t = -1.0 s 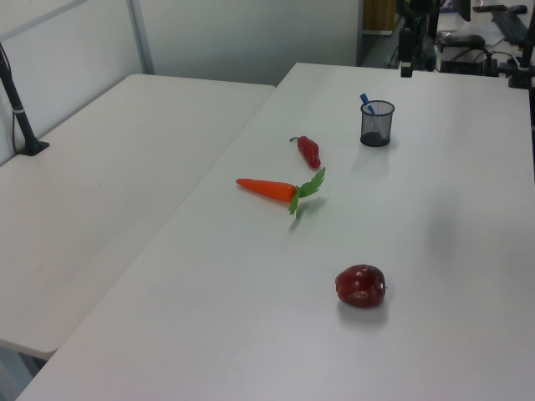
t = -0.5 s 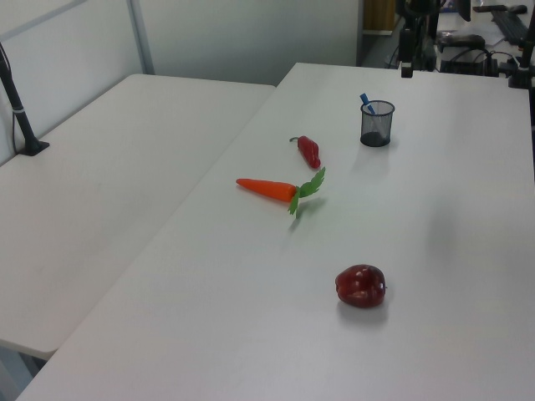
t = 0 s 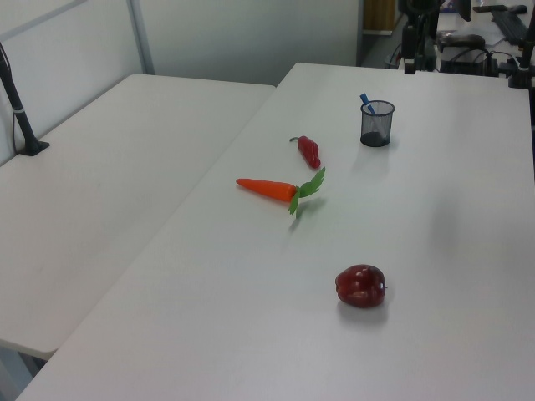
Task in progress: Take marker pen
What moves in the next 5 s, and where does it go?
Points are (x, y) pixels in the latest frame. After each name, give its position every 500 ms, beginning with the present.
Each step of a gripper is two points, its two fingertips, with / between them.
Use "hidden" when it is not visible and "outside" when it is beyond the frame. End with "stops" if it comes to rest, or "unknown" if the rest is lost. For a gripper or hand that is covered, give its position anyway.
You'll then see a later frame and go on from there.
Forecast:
blue and white marker pen: (374, 117) (374, 117) (374, 117) (374, 117) (374, 117) (373, 118) (372, 118) (370, 105) (367, 87) (363, 99) (364, 132)
gripper: (417, 56)/(409, 75) (429, 35)/(422, 51) (411, 39)/(400, 56) (388, 61)/(374, 76) (376, 79)/(356, 89) (368, 99)/(356, 104) (364, 101)/(360, 103) (361, 89)/(357, 91) (362, 51)/(358, 53) (352, 60)/(348, 62) (345, 113)/(342, 116)

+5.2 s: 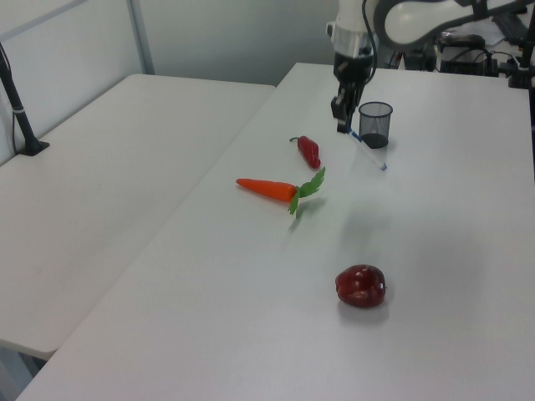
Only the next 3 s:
blue and white marker pen: (365, 148) (371, 186) (373, 198) (371, 207) (366, 215) stops
gripper: (345, 129)/(342, 133) (349, 169)/(346, 172) (351, 186)/(349, 190) (353, 177)/(346, 192) (351, 157)/(340, 178) (373, 104)/(364, 124) (410, 58)/(401, 76)

